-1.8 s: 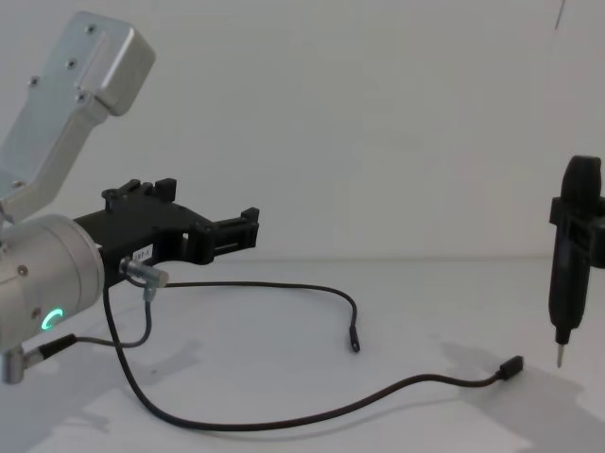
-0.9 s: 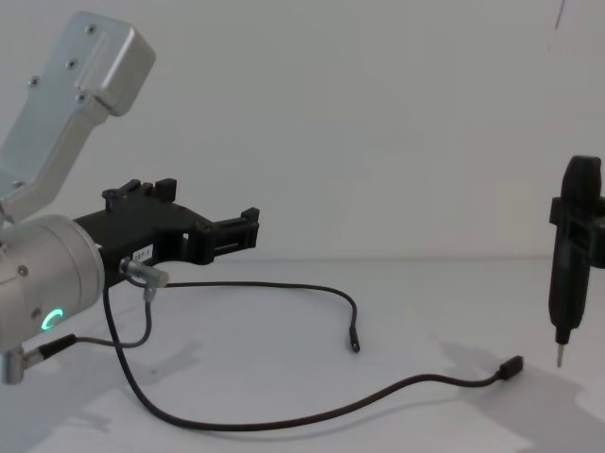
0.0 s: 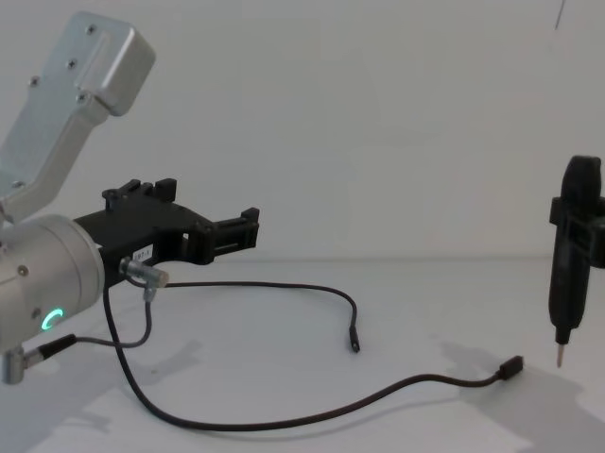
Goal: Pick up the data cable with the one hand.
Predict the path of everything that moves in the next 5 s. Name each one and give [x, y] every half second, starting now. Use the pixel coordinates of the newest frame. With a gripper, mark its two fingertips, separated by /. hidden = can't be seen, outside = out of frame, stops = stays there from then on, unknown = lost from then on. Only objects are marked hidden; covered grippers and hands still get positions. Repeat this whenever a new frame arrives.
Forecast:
left gripper: [252, 221]/[167, 190] [252, 221]/[167, 190] [267, 226]/[186, 194] [291, 237]/[215, 203] [333, 269]/[264, 232] [376, 314]/[314, 270] [406, 349]/[344, 298] [424, 365]/[363, 311] [443, 381]/[382, 323] [454, 392]/[397, 336] [451, 394]/[406, 350]

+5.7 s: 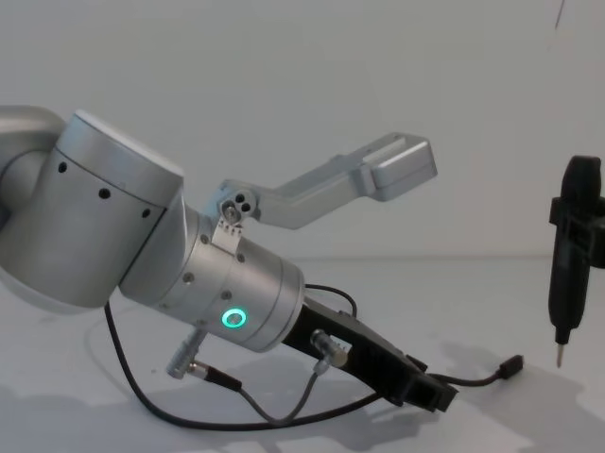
black data cable: [276, 368] [273, 364] [271, 359] [257, 349] [246, 341] [244, 339] stops
black electric screwdriver: [573, 251] [580, 223] [587, 194] [598, 154] [592, 147] [574, 164] [560, 178] [553, 188] [546, 198] [539, 205] [537, 206]
left gripper: [448, 398]/[420, 369] [436, 387]/[416, 365] [424, 376]/[412, 361] [396, 353]/[386, 341] [375, 335]/[366, 324] [368, 330]/[360, 319] stops
right gripper: [578, 227]/[557, 210] [586, 196]/[566, 181] [595, 165]/[576, 151] [603, 112]/[593, 99] [602, 98]/[592, 87] [589, 117]/[575, 108] [573, 138]/[559, 129] [565, 150]/[551, 141] [557, 161]/[543, 153] [551, 169]/[536, 161] [548, 170]/[534, 162]

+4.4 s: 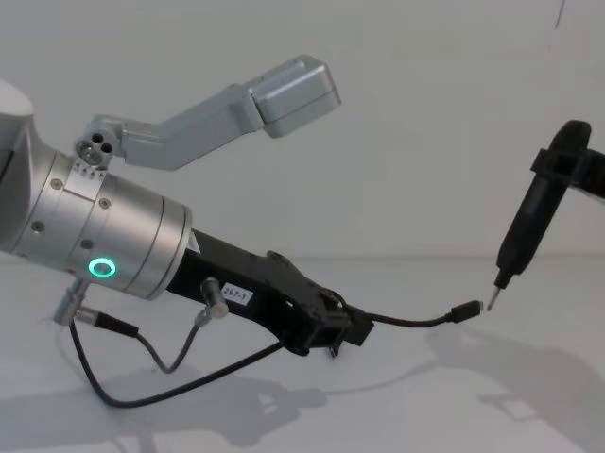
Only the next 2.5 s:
black electric screwdriver: [540, 205] [537, 207] [537, 205] [531, 204] [527, 205] [526, 206]
right gripper: [551, 169]/[537, 160] [548, 171]/[534, 162] [548, 169]/[534, 160] [542, 168]/[528, 160] [537, 168]/[524, 160] [536, 169]/[523, 161]

